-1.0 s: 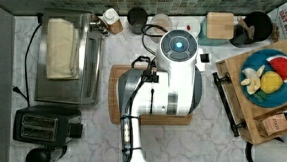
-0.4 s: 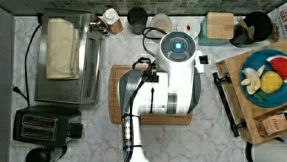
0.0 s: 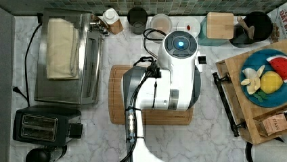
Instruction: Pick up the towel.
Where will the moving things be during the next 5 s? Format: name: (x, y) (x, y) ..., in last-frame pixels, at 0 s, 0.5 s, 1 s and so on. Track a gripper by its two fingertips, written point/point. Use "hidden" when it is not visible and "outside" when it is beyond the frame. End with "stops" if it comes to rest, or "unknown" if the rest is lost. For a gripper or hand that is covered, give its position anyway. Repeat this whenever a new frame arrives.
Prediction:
gripper: (166, 79)/(163, 76) (163, 69)/(159, 66) (142, 61)/(138, 59) (111, 58)/(101, 57) (90, 62)/(65, 63) (84, 58)/(58, 59) (80, 59)/(55, 59) (71, 52)/(46, 55) (64, 49)/(40, 52) (69, 46)/(47, 48) (66, 40)/(56, 41)

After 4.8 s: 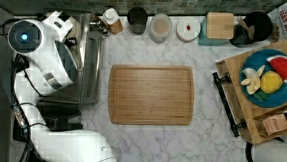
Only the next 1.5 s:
folded cream towel: (65, 47) hidden (96, 43) (126, 44)
gripper: (68, 42)/(53, 43) (65, 41)/(59, 41) (80, 44)/(75, 44) (123, 48)/(118, 46)

